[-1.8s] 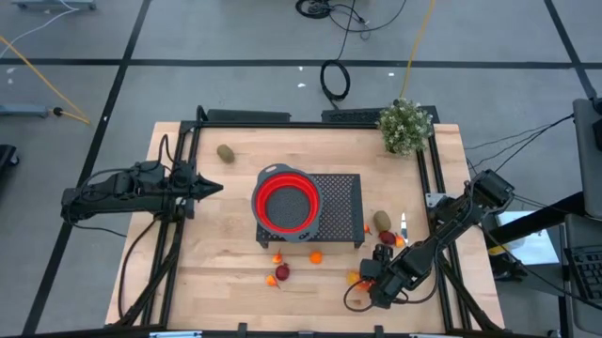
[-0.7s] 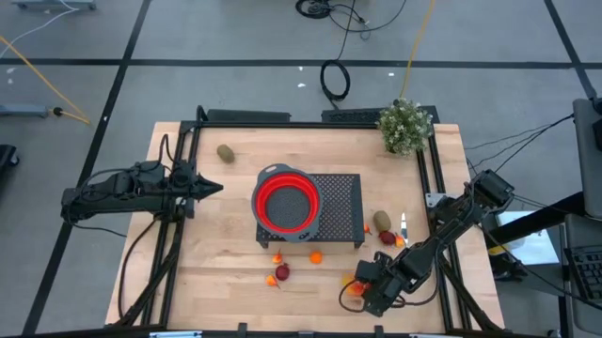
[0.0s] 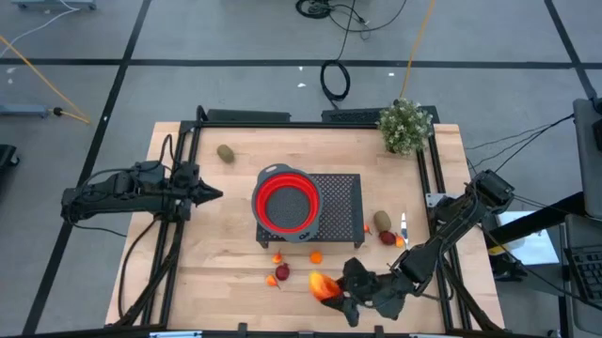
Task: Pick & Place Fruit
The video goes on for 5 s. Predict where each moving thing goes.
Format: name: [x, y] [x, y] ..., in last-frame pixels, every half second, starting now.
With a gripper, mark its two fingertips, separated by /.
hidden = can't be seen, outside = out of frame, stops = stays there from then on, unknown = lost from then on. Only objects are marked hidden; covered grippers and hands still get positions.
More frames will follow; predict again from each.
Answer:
red-yellow mango: [325, 287] [325, 253] [325, 219] [332, 190] [337, 178] [340, 172] [340, 172] [337, 172] [332, 174] [327, 175] [325, 175]
robot's left gripper: [223, 194]/[223, 195] [223, 191]/[223, 192] [223, 170]/[220, 176] [239, 170]/[234, 182] [259, 173]/[255, 188] [291, 166]/[291, 182] [315, 164]/[315, 187] [322, 155]/[324, 184] [322, 155]/[323, 183] [323, 160]/[322, 188] [323, 161]/[322, 186]
robot's right gripper: [320, 300]/[324, 288] [309, 272]/[313, 259] [314, 227]/[321, 211] [325, 190]/[338, 176] [335, 173]/[351, 162] [337, 172]/[351, 161] [337, 172]/[351, 161] [336, 173]/[349, 162] [330, 173]/[344, 162] [324, 173]/[337, 161] [320, 173]/[333, 160]

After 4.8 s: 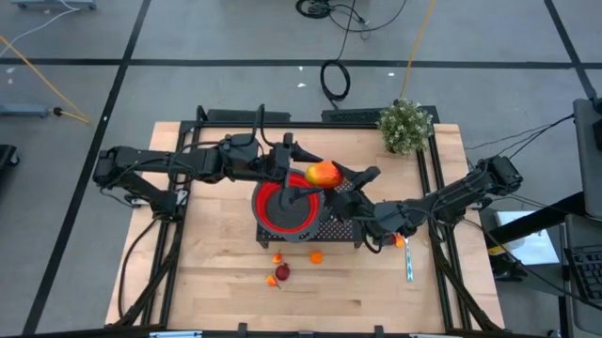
red-yellow mango: [325, 175] [325, 175] [325, 175] [324, 169] [323, 158] [311, 164] [297, 179] [287, 191] stops
robot's left gripper: [323, 160]/[322, 188] [323, 166]/[322, 182] [323, 166]/[322, 182] [323, 165]/[323, 181] [320, 150]/[322, 165] [309, 150]/[312, 164] [294, 169]/[296, 181] [285, 184]/[288, 193] [286, 181]/[290, 185] [283, 181]/[289, 181] [281, 184]/[288, 183]
robot's right gripper: [320, 174]/[332, 162] [320, 173]/[333, 160] [318, 176]/[334, 161] [320, 176]/[340, 159] [330, 181]/[351, 166] [339, 193]/[355, 182] [347, 191]/[350, 189] [357, 186]/[357, 186] [370, 192]/[370, 192] [374, 211]/[374, 211] [378, 218]/[378, 218]

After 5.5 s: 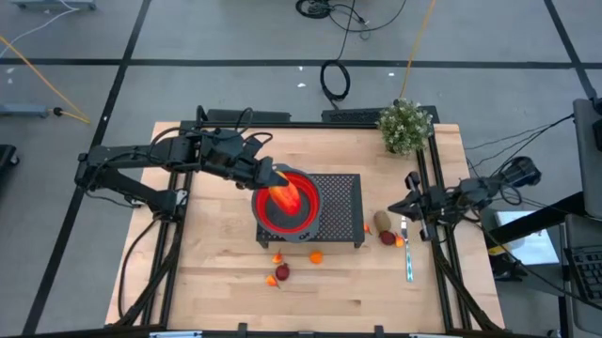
red-yellow mango: [284, 193] [288, 196] [293, 195] [294, 196] [296, 197] [298, 197] [300, 197] stops
robot's left gripper: [281, 184]/[288, 182] [287, 187]/[295, 186] [290, 186]/[299, 185] [291, 187]/[300, 186] [294, 189]/[303, 188] [295, 189]/[305, 188] [297, 189]/[307, 188] stops

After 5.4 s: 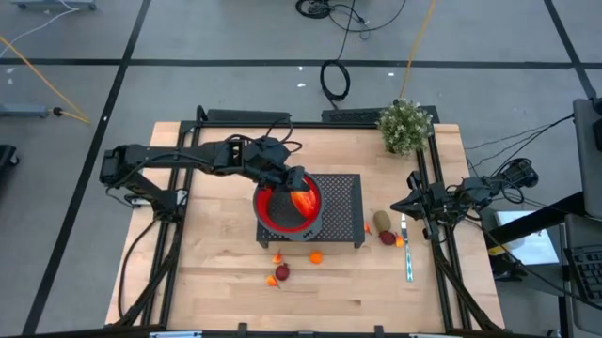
red-yellow mango: [303, 199] [298, 201] [293, 204] [289, 205] stops
robot's left gripper: [300, 188]/[310, 188] [299, 189]/[313, 189] [298, 186]/[311, 185] [290, 178]/[299, 187] [285, 180]/[293, 192] [285, 178]/[289, 199] [267, 173]/[269, 196] [248, 180]/[247, 202] [236, 181]/[235, 202] stops
robot's right gripper: [391, 207]/[391, 207] [391, 207]/[391, 207] [391, 207]/[391, 207] [390, 207]/[390, 207] [390, 207]/[390, 207] [390, 208]/[390, 208] [385, 211]/[385, 211] [381, 204]/[381, 204] [379, 201]/[379, 201] [382, 200]/[382, 200] [387, 205]/[387, 205]

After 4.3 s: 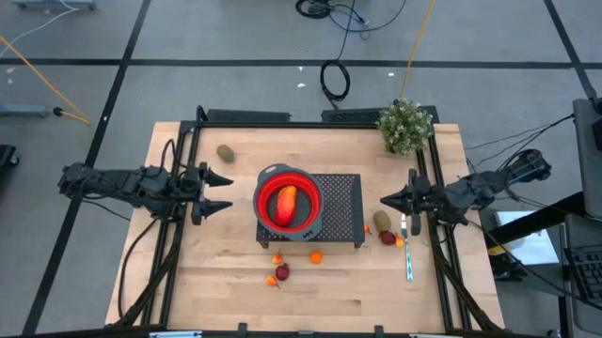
robot's right gripper: [380, 200]/[380, 200] [383, 201]/[383, 201] [396, 213]/[396, 213] [395, 212]/[395, 212] [392, 217]/[395, 209] [389, 225]/[394, 208] [387, 227]/[392, 210] [382, 222]/[389, 206] stops

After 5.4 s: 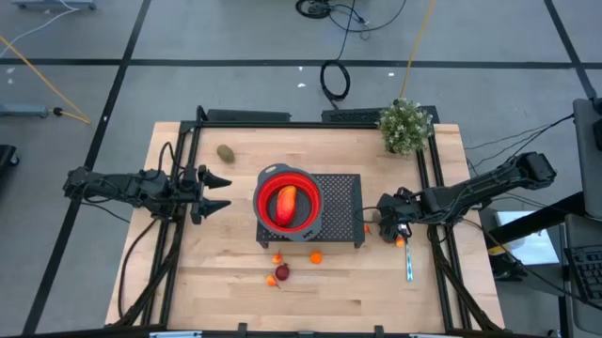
brown kiwi: [381, 219] [381, 218] [388, 214] [392, 210] [388, 206] [376, 201] [374, 196] [372, 192] [368, 190] [361, 192] [354, 193]
robot's right gripper: [379, 224]/[386, 210] [380, 222]/[385, 212] [381, 221]/[387, 212] [390, 215]/[396, 206] [385, 211]/[390, 202] [374, 207]/[373, 195] [372, 206]/[371, 191] [371, 201]/[370, 188] [373, 188]/[371, 183] [386, 182]/[379, 175] [359, 194]/[355, 185]

